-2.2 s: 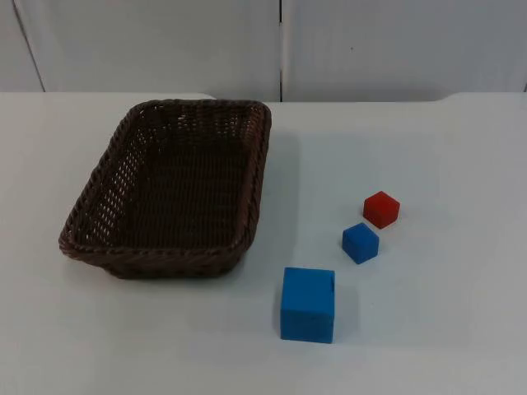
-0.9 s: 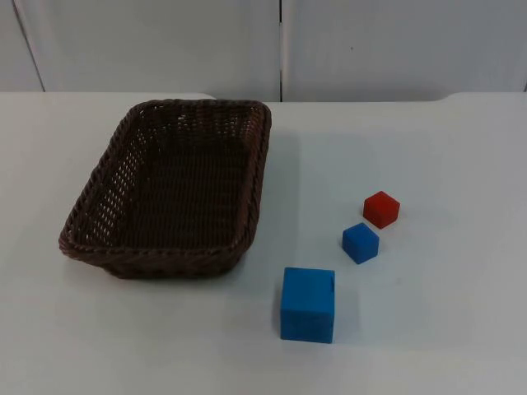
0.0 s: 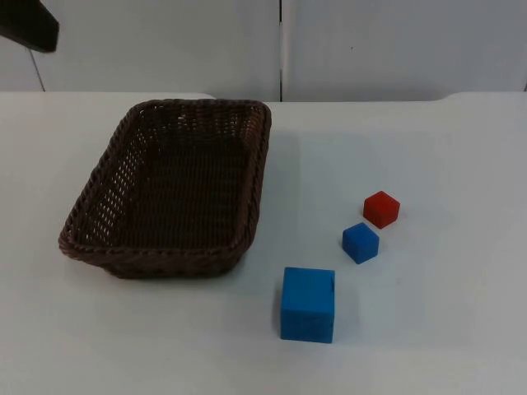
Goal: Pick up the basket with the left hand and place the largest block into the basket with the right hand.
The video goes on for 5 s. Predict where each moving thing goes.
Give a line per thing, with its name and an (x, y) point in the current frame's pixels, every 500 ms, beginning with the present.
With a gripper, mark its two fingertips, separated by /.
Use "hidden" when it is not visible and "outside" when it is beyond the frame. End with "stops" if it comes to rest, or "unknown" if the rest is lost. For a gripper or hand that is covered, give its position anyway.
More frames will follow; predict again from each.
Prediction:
brown wicker basket: (171, 189) (171, 189) (171, 189) (171, 189) (171, 189) (170, 190) (167, 191) (160, 168) (148, 128) (127, 180) (118, 219)
left gripper: (54, 47)/(0, 60) (87, 91)/(0, 105) (113, 109)/(27, 123) (133, 127)/(56, 138) (146, 164)/(76, 173) (143, 187)/(91, 193) (130, 193)/(107, 195) (114, 170)/(101, 171) (95, 128)/(82, 129) (60, 175)/(43, 178) (47, 212)/(29, 216)

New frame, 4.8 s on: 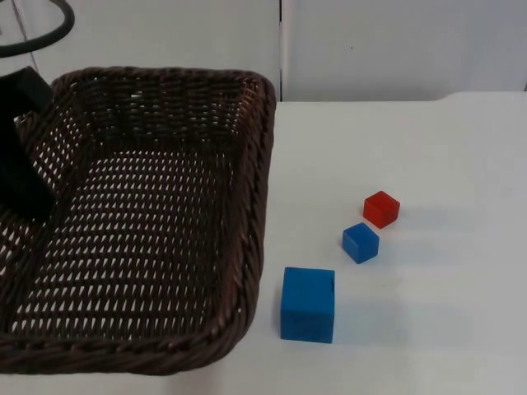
right gripper: outside outside outside outside outside outside outside (416, 294)/(448, 204) (371, 312)/(395, 224) (326, 330)/(342, 243) (303, 355)/(314, 263)

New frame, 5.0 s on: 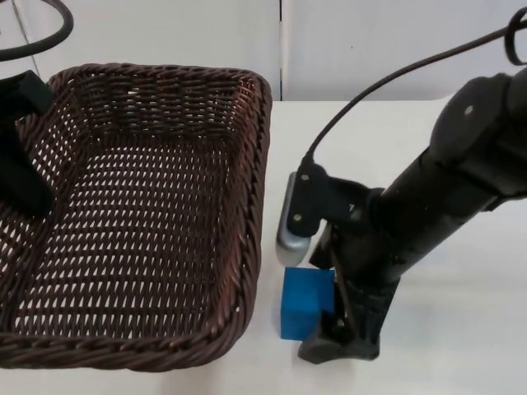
large blue cube: (308, 304) (308, 304) (307, 304) (315, 306) (362, 295) (415, 238) (430, 168) (425, 99) (357, 44) (195, 90) (175, 116)
right gripper: (303, 355)/(314, 263) (302, 351)/(313, 263) (306, 328)/(312, 276) (313, 330)/(320, 276) (362, 321)/(366, 261) (415, 263)/(419, 202) (427, 193)/(432, 142) (420, 123)/(425, 81) (348, 65)/(358, 27) (181, 113)/(198, 72) (158, 136)/(176, 96)

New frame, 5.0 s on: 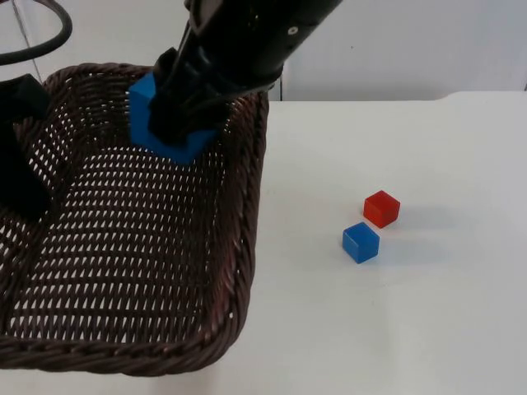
brown wicker basket: (111, 220) (111, 221) (111, 222) (111, 222) (113, 214) (127, 191) (138, 218) (148, 244) (152, 248) (147, 245) (147, 245)
large blue cube: (175, 116) (172, 141) (173, 150) (173, 149) (173, 142) (177, 125) (177, 157) (177, 189) stops
left gripper: (44, 214)/(26, 217) (44, 214)/(26, 218) (44, 215)/(26, 218) (44, 215)/(26, 218) (47, 209)/(29, 212) (62, 193)/(46, 197) (79, 222)/(65, 226) (96, 250)/(84, 254) (138, 235)/(56, 263) (119, 122)/(38, 153) (101, 52)/(15, 86)
right gripper: (158, 136)/(176, 96) (153, 156)/(166, 110) (160, 139)/(167, 83) (217, 73)/(224, 30) (360, 8)/(372, 0) (383, 35)/(395, 0) (382, 32)/(395, 0) (382, 29)/(394, 0) (382, 29)/(394, 0) (381, 27)/(394, 0) outside

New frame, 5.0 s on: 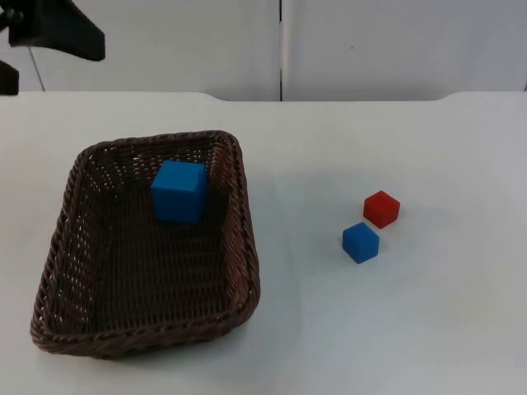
left gripper: (101, 52)/(15, 86) (68, 12)/(0, 45) outside outside outside outside outside outside outside outside outside

